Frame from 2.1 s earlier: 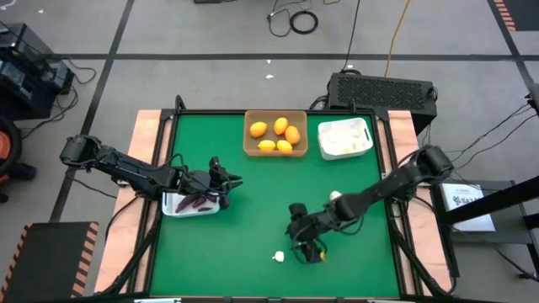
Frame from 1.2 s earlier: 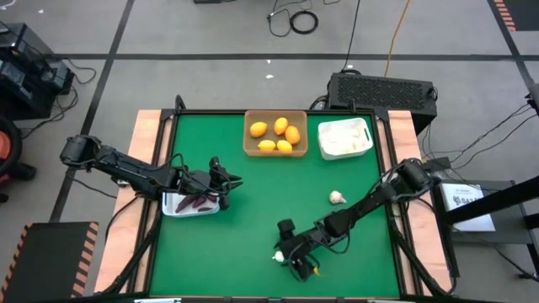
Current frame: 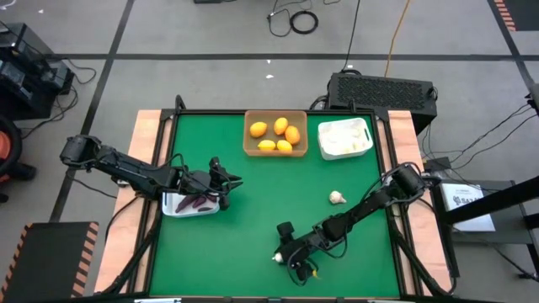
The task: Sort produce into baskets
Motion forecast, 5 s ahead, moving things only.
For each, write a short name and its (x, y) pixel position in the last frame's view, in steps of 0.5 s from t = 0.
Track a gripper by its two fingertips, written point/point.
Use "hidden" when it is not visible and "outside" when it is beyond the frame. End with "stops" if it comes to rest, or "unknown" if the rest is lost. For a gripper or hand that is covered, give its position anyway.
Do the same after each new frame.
white garlic bulb: (279, 258) (272, 250) hidden hidden hidden hidden hidden hidden hidden (347, 132) (347, 132)
robot's left gripper: (242, 179)/(243, 183) (242, 179)/(243, 183) (241, 179)/(242, 183) (241, 179)/(242, 183) (240, 180)/(241, 184) (262, 187)/(263, 191) (274, 191)/(275, 195) (272, 187)/(274, 199) (261, 179)/(265, 191) (249, 180)/(252, 193) (248, 182)/(251, 195)
robot's right gripper: (279, 263)/(275, 253) (272, 257)/(269, 250) (273, 199)/(271, 192) (304, 156)/(304, 150) (329, 135)/(331, 129) (346, 133)/(350, 128) (347, 133)/(352, 128) (348, 135)/(357, 128) (332, 154)/(339, 144) (328, 181)/(334, 169) (330, 203)/(333, 190)

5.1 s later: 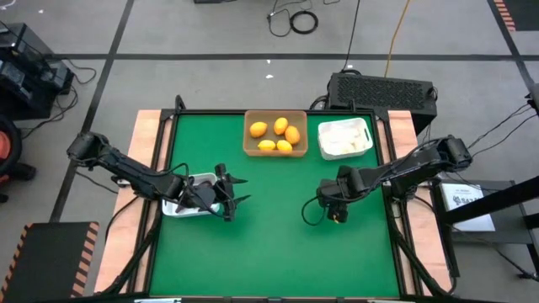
robot's left gripper: (248, 182)/(251, 195) (249, 182)/(251, 196) (249, 182)/(251, 196) (249, 182)/(251, 196) (249, 181)/(251, 195) (248, 182)/(250, 195) (247, 182)/(250, 195) (247, 182)/(250, 195) (247, 182)/(250, 196) (238, 182)/(240, 196) (221, 173)/(222, 187)
robot's right gripper: (334, 203)/(337, 190) (331, 205)/(335, 189) (331, 203)/(335, 189) (331, 201)/(333, 194) (316, 162)/(318, 153) (332, 126)/(337, 119) (340, 121)/(346, 116) (341, 129)/(348, 124) (341, 131)/(352, 123) (333, 132)/(344, 124) (328, 142)/(339, 133)

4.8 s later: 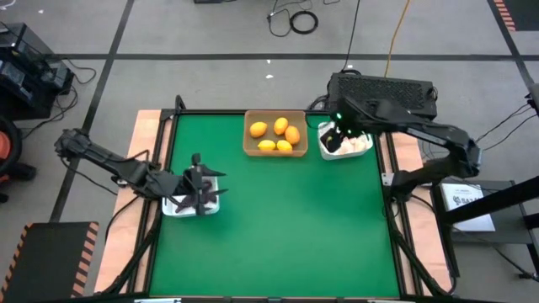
robot's left gripper: (228, 176)/(229, 190) (211, 168)/(211, 183) (198, 153)/(199, 166) (203, 154)/(205, 167) (207, 159)/(208, 171) (210, 164)/(210, 176) (213, 172)/(213, 178) (214, 177)/(214, 180) stops
robot's right gripper: (329, 135)/(340, 126) (321, 161)/(330, 152) (312, 172)/(314, 162) (319, 170)/(319, 169) (324, 169)/(324, 169) (326, 175)/(326, 175) (331, 169)/(331, 169) stops

